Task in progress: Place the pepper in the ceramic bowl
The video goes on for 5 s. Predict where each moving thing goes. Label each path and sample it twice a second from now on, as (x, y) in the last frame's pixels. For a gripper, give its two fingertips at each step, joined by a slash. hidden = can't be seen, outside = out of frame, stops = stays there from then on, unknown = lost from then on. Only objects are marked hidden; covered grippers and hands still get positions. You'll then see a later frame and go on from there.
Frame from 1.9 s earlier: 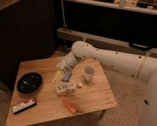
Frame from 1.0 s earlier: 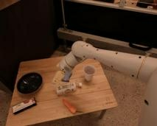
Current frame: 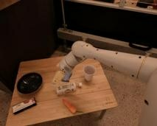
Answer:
robot's right gripper: (52, 82)/(55, 67) (53, 84)/(56, 68) (58, 97)/(60, 80) (57, 107)/(61, 89) (60, 113)/(65, 96) (64, 117)/(69, 102) (66, 120)/(73, 104) (66, 119)/(74, 104) (65, 118)/(73, 103) (66, 115)/(71, 106) (66, 116)/(72, 107)

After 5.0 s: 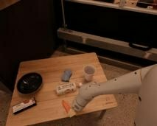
orange pepper: (68, 108) (68, 109) (67, 109) (67, 110) (66, 111) (65, 111) (65, 110) (67, 98) (59, 84) (47, 74) (38, 73)
robot's right gripper: (66, 116)/(72, 107) (66, 116)/(71, 107) (65, 116)/(70, 107) (64, 117)/(69, 108) (64, 117)/(69, 108) (65, 114)/(67, 111) (66, 112)/(66, 111) (69, 100)/(70, 99) (61, 86)/(62, 85) (48, 75)/(49, 75) (37, 71)/(37, 71)

